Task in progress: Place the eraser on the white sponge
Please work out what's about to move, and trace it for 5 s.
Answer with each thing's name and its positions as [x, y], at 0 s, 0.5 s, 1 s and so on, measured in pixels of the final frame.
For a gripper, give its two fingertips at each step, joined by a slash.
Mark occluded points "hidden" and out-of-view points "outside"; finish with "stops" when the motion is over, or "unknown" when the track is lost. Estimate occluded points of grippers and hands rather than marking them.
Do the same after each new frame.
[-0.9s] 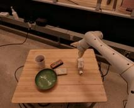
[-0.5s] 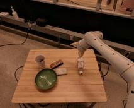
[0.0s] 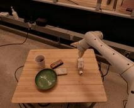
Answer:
robot's right gripper: [79, 58]/[72, 46] [79, 58]/[72, 46] [79, 58]/[72, 46] [77, 58]/[71, 47] [68, 60]/[59, 51] [64, 60]/[55, 52] [64, 63]/[56, 56] [64, 65]/[56, 58] [61, 65]/[57, 61] [62, 62]/[59, 59] [66, 63]/[63, 59]

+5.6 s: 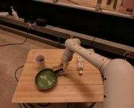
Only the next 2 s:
orange and black eraser: [58, 68] [60, 69] [62, 68] [62, 68] [61, 68]
robot's right gripper: [64, 69]/[62, 65] [65, 71]/[64, 66] [67, 70]/[66, 66] [68, 70]/[67, 65] [66, 70]/[65, 65]

